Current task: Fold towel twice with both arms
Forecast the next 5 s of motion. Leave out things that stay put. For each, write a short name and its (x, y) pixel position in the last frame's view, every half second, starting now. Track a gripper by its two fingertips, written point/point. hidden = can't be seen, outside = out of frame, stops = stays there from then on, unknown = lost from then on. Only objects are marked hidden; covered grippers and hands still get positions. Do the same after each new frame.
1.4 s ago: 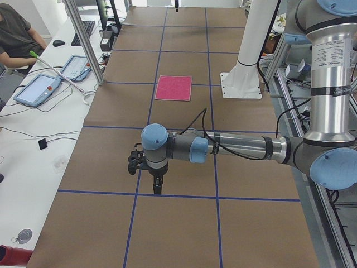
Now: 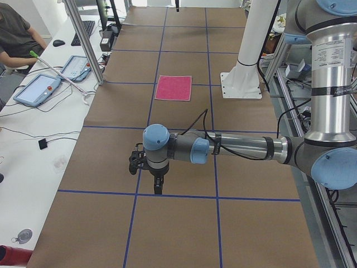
robot's left gripper: (160, 191)/(161, 172) (159, 191)/(161, 172) (158, 190)/(160, 170) (157, 185)/(160, 166) (158, 183)/(160, 164) (157, 177)/(158, 159) (158, 176)/(158, 157) (158, 175)/(158, 157) stops
robot's right gripper: (178, 12)/(178, 7) (178, 12)/(178, 8) (177, 13)/(177, 9) (174, 20)/(175, 16) (172, 33)/(176, 30) (180, 55)/(185, 51) (185, 65)/(190, 62) (184, 72)/(190, 69) (185, 76)/(191, 73) (187, 77)/(192, 75) (187, 78)/(191, 76)

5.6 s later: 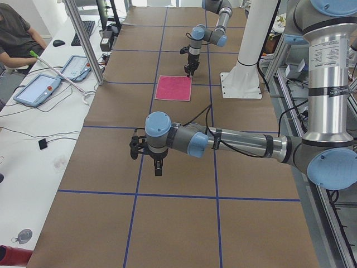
robot's left gripper: (158, 172)/(159, 154) (158, 172)/(159, 154) (158, 172)/(159, 153) (157, 167)/(156, 149) (158, 141)/(155, 125) (167, 110)/(161, 97) (182, 96)/(175, 85) (190, 95)/(183, 86) (194, 97)/(188, 90) (193, 98)/(189, 93) (193, 98)/(189, 94)

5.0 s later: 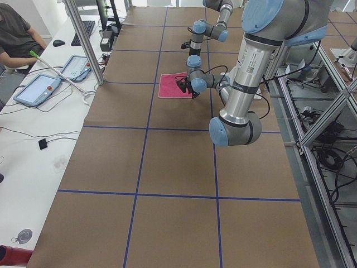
robot's left gripper: (193, 98)/(189, 94) (193, 98)/(190, 94) (193, 98)/(190, 95) (193, 99)/(190, 95) (193, 99)/(190, 96) (192, 97)/(192, 97) (193, 94)/(193, 94) (193, 89)/(193, 89) (190, 87)/(190, 87) stops

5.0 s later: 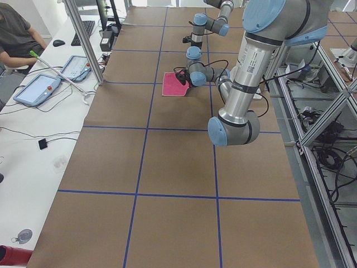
pink and grey towel: (179, 82) (179, 82) (178, 82) (176, 81) (175, 81) (174, 82) (173, 82) stops
robot's left gripper: (190, 87)/(190, 87) (190, 87)/(190, 87) (187, 86)/(187, 86) (179, 84)/(179, 84) (174, 86)/(174, 86) (171, 88)/(171, 88) (168, 88)/(168, 88) (166, 89)/(166, 89) (165, 90)/(165, 90) stops
robot's right gripper: (192, 67)/(193, 67) (193, 67)/(193, 67) (193, 66)/(193, 66) (185, 65)/(185, 65) (179, 67)/(180, 67) (179, 68)/(179, 68) (177, 68)/(177, 68) (173, 70)/(173, 70) (170, 69)/(171, 69) stops

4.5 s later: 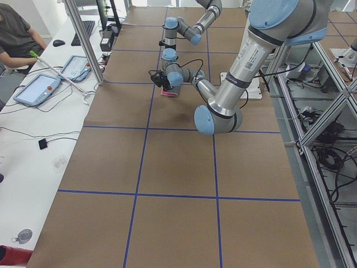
robot's left gripper: (164, 91)/(164, 91) (163, 92)/(163, 92) (161, 92)/(160, 91) (159, 93)/(151, 84) (157, 91)/(149, 82) (157, 91)/(149, 81) (165, 87)/(155, 78) (175, 84)/(165, 76) (183, 78)/(174, 72) (182, 76)/(173, 71) (184, 75)/(176, 71)
robot's right gripper: (169, 70)/(169, 70) (168, 69)/(169, 69) (166, 69)/(170, 68) (163, 68)/(173, 66) (166, 67)/(177, 66) (170, 69)/(181, 68) (163, 62)/(174, 62) (162, 61)/(173, 61) (160, 59)/(171, 59) (159, 56)/(170, 55) (160, 55)/(170, 53)

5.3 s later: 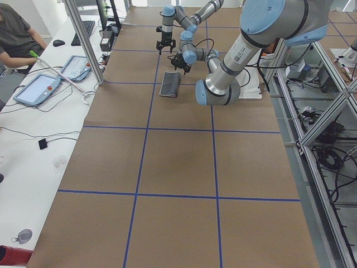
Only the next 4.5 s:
pink and grey towel: (170, 84) (170, 84) (170, 84) (170, 84) (170, 84) (170, 84) (171, 84) (174, 85) (177, 87) (181, 91)
robot's left gripper: (184, 75)/(176, 70) (182, 75)/(175, 71) (182, 75)/(175, 71) (183, 75)/(177, 72) (182, 75)/(178, 72) (180, 74)/(180, 74) (181, 72)/(181, 72) (185, 72)/(185, 72) (193, 78)/(193, 78) (199, 86)/(199, 85)

